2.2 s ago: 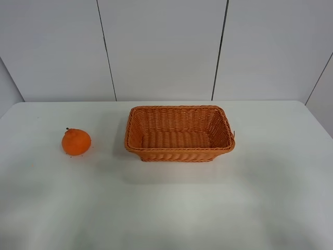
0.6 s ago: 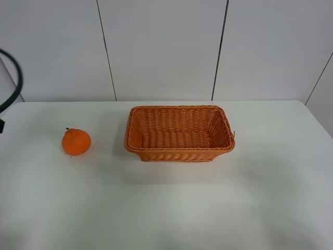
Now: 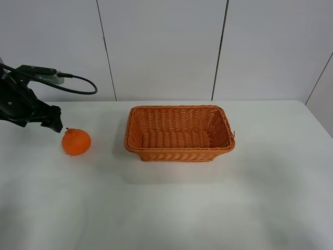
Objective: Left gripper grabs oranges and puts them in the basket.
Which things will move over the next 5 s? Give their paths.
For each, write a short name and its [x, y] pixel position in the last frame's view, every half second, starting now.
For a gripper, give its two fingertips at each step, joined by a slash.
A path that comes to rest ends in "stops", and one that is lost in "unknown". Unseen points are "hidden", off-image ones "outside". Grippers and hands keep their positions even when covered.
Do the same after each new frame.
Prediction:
orange: [76, 142] [76, 142] [77, 142] [77, 144] [77, 144] [99, 129] [121, 115] [143, 102] [160, 111] [170, 121] [172, 130]
left gripper: [59, 132]/[24, 127] [78, 136]/[48, 132] [85, 141]/[58, 138] [84, 147]/[61, 143] [77, 145]/[67, 139] [100, 131]/[90, 125] [122, 116]/[113, 111] [144, 103]/[135, 98] [161, 112]/[153, 107] [171, 122]/[163, 117] [173, 131]/[165, 125]

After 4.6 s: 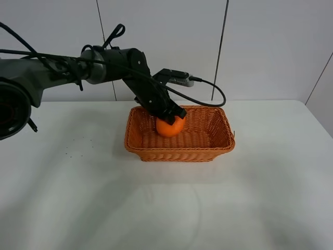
orange: [171, 123] [173, 132] stops
left gripper: [172, 124]/[163, 119] [174, 132]/[166, 126] [177, 135]/[164, 127] [184, 128]/[162, 119] [177, 117]/[153, 105] [127, 99]/[99, 90] [69, 80]/[36, 75] outside outside outside outside

